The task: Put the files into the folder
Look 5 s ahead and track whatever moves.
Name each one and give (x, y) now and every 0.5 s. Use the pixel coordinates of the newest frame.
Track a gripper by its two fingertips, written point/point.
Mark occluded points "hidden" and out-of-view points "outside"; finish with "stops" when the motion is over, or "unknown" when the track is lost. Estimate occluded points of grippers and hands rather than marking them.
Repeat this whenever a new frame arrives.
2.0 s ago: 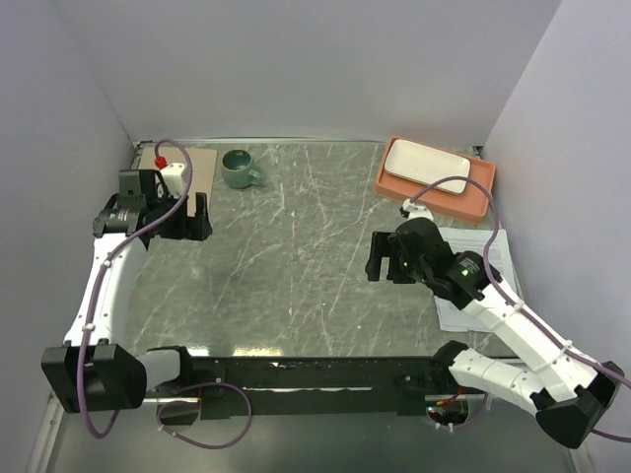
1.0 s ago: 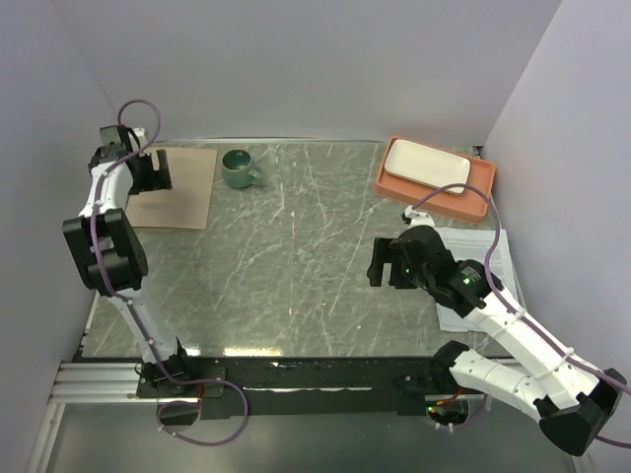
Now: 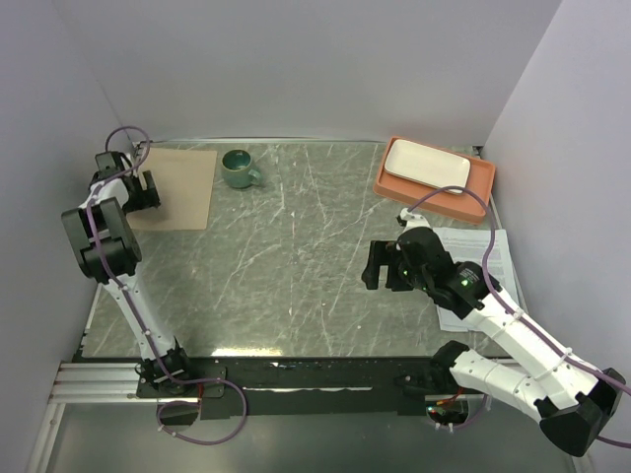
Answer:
tan folder with metal clip: (172, 190) (170, 193) (168, 193) (168, 193) (168, 193) (168, 193) (168, 193) (168, 193) (167, 191) (174, 193) (191, 213)
robot's left gripper: (128, 215)/(157, 207) (131, 226)/(154, 224) (133, 250)/(152, 252) (131, 245)/(154, 255) (140, 234)/(158, 246) (136, 228)/(152, 241) (137, 229)/(152, 241) (138, 225)/(150, 236) (141, 226)/(144, 228) (135, 222)/(135, 222) (154, 239)/(154, 239)
robot's right gripper: (364, 276)/(396, 275) (361, 277)/(392, 276) (362, 286)/(391, 286) (359, 287)/(388, 288) (358, 286)/(387, 287) (357, 283)/(386, 284) (357, 280)/(385, 282) (359, 279)/(385, 281) (363, 277)/(385, 279) (365, 276)/(386, 278) (347, 272)/(368, 273)

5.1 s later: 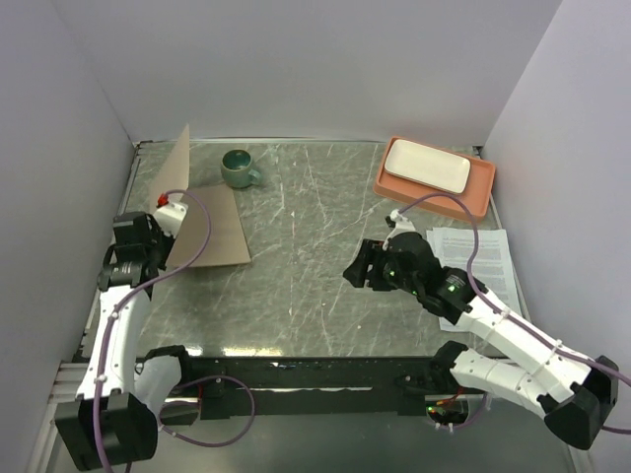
tan folder with metal clip: (194, 217) (219, 254) (229, 260) (230, 262) (235, 265) (263, 269) (276, 279) (291, 284) stops
robot's left gripper: (157, 248)/(157, 248) (166, 269)/(166, 269) (180, 274)/(180, 274) (179, 276)/(179, 276) (181, 280)/(181, 280) (162, 269)/(196, 283) (159, 259)/(193, 274) (163, 247)/(196, 262) stops
robot's right gripper: (344, 273)/(365, 274) (328, 277)/(351, 278) (300, 295)/(322, 301) (277, 300)/(294, 309) (287, 296)/(287, 296) (318, 274)/(318, 274) (354, 285)/(354, 285) (371, 284)/(390, 284) (361, 272)/(391, 272) (300, 295)/(326, 289) (284, 293)/(308, 288)

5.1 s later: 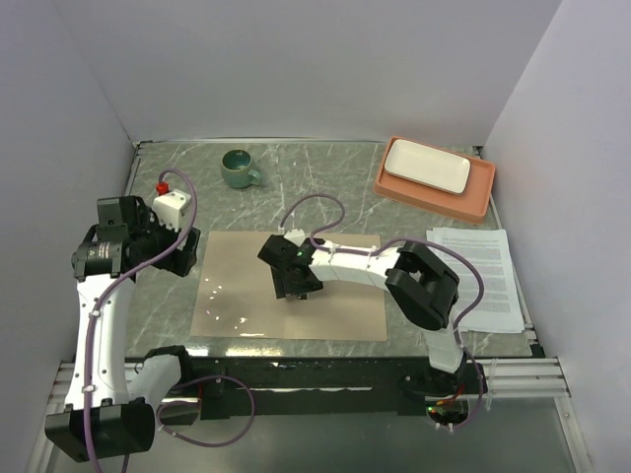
robot's right gripper: (286, 293)/(310, 288) (296, 285)/(317, 280) (306, 277)/(327, 274) (351, 228)/(382, 233) (415, 227)/(442, 235) (425, 231)/(451, 239) (422, 231)/(446, 239) (428, 236)/(447, 243) (438, 242)/(442, 244) (441, 240)/(441, 240) (413, 231)/(413, 231)

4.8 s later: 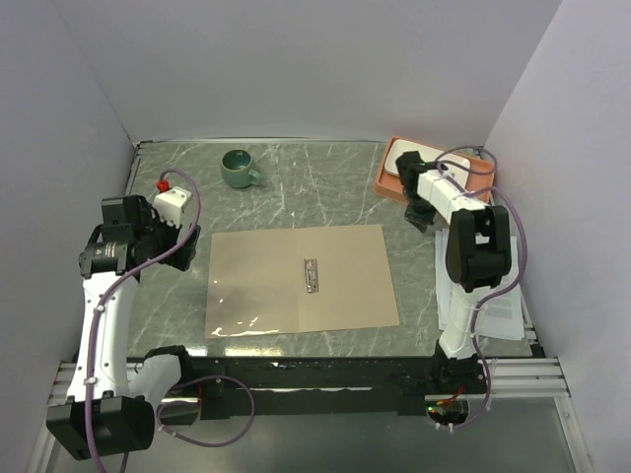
robot's right gripper: (425, 231)/(425, 231) (419, 225)/(434, 229) (432, 232)/(445, 235) (437, 236)/(448, 239) (443, 238)/(443, 238) (442, 237)/(442, 237) (428, 229)/(435, 230) (437, 226)/(453, 230) (444, 233)/(456, 237) (437, 230)/(461, 237) (446, 232)/(453, 235)

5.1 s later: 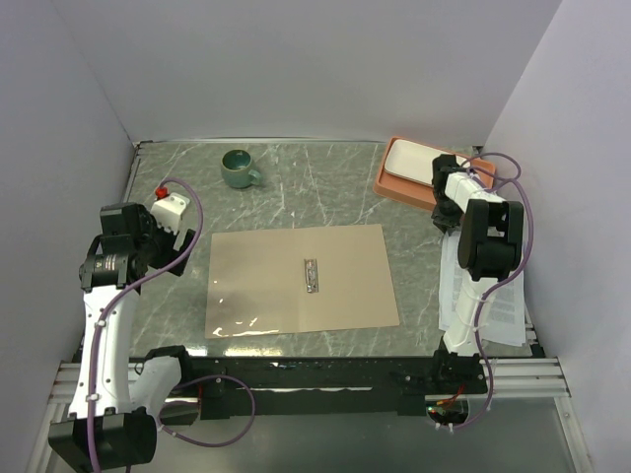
stack of printed papers: (482, 288) (482, 288) (481, 287) (455, 278) (421, 275) (385, 270) (367, 270) (362, 275) stops
printed paper sheet: (485, 288) (485, 288) (484, 287) (458, 277) (425, 274) (389, 268) (372, 266) (370, 269) (370, 269) (370, 269) (365, 269)
robot's left gripper: (152, 240)/(186, 255) (151, 239)/(186, 255) (149, 239)/(184, 254) (147, 238)/(182, 254) (145, 239)/(181, 255) (144, 238)/(180, 255) (155, 237)/(189, 250) (176, 238)/(208, 248) stops
robot's right gripper: (448, 233)/(451, 234) (450, 234)/(450, 234) (447, 234)/(447, 234) (409, 237)/(409, 237) (372, 236)/(372, 236) (332, 225)/(332, 225) (318, 234)/(318, 234) (296, 213)/(322, 228) (405, 235)/(430, 251) (393, 251)/(415, 260) (393, 265)/(411, 272)

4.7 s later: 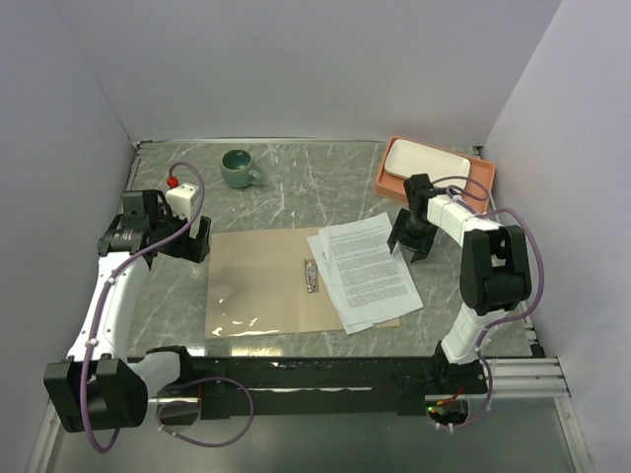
stack of printed papers: (362, 275) (357, 274) (353, 274) (353, 274) (353, 274) (353, 274) (353, 274) (349, 275) stops
printed paper sheet: (370, 269) (361, 268) (355, 268) (354, 268) (353, 267) (352, 267) (349, 267) (344, 266) (338, 249) (323, 241) (300, 254)
robot's left gripper: (178, 239)/(209, 250) (173, 234)/(205, 245) (172, 237)/(204, 248) (170, 237)/(202, 249) (170, 238)/(202, 249) (169, 238)/(201, 249) (167, 236)/(200, 248) (166, 232)/(199, 244) (166, 232)/(199, 244) (166, 233)/(199, 245) (171, 237)/(203, 249)
robot's right gripper: (393, 252)/(412, 260) (392, 274)/(405, 280) (378, 274)/(394, 280) (382, 278)/(390, 281) (376, 274)/(397, 282) (374, 269)/(391, 276) (376, 277)/(385, 280) (371, 286)/(371, 286) (364, 263)/(364, 263) (346, 241)/(346, 241) (316, 246)/(316, 246)

